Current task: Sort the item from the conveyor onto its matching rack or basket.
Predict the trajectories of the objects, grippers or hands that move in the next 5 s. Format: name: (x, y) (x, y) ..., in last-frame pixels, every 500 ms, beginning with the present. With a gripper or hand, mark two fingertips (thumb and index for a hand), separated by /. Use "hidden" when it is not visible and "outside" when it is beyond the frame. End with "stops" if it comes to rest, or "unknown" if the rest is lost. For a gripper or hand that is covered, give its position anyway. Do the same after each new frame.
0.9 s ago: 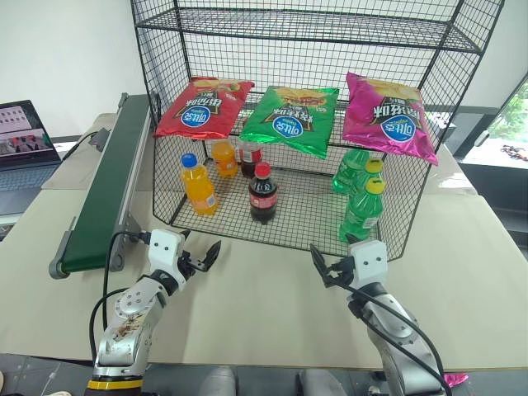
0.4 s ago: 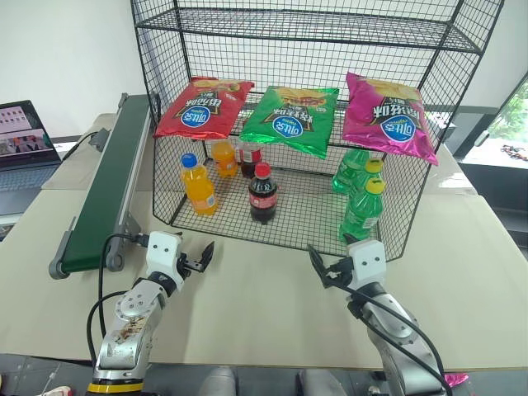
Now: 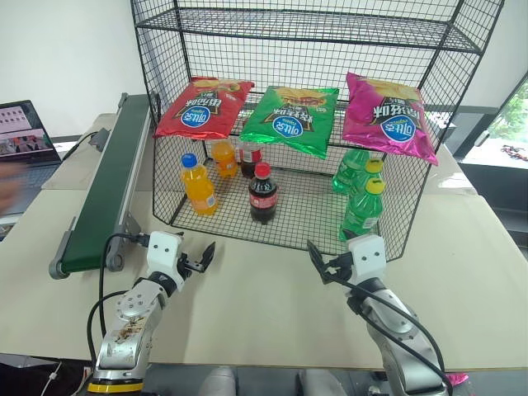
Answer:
orange soda bottle with blue cap: (199, 186) (196, 186) (142, 109) (116, 85) (105, 100) (98, 117) (88, 138) (74, 163) (57, 195) (92, 206) (168, 197)
left gripper: (183, 231)/(215, 242) (184, 228)/(216, 238) (185, 226)/(217, 237) (179, 223)/(211, 233) (107, 214)/(146, 213) (44, 216)/(89, 205) (35, 213)/(78, 201) (35, 199)/(78, 189) (32, 191)/(75, 183) (70, 194)/(111, 188) (153, 182)/(187, 182)
right gripper: (308, 240)/(343, 229) (305, 243)/(340, 232) (305, 243)/(339, 232) (303, 240)/(337, 228) (270, 225)/(296, 198) (227, 216)/(243, 174) (209, 213)/(222, 165) (208, 209)/(221, 160) (207, 204)/(222, 155) (225, 211)/(240, 167) (237, 221)/(256, 185)
human hand: (23, 167)/(22, 185) (198, 176)/(219, 187) (148, 96)/(161, 109) (77, 42)/(89, 54) outside outside outside outside outside outside outside

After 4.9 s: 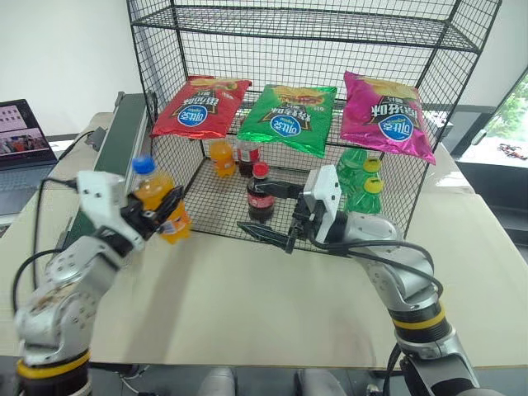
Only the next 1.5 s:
orange soda bottle with blue cap: (162, 201) (194, 179) (198, 180) (203, 181)
left gripper: (147, 186)/(182, 186) (179, 163)/(207, 166) (173, 179)/(203, 186) (167, 196)/(200, 205)
right gripper: (237, 224)/(255, 186) (236, 211)/(261, 181) (243, 210)/(271, 182) (251, 209)/(280, 183)

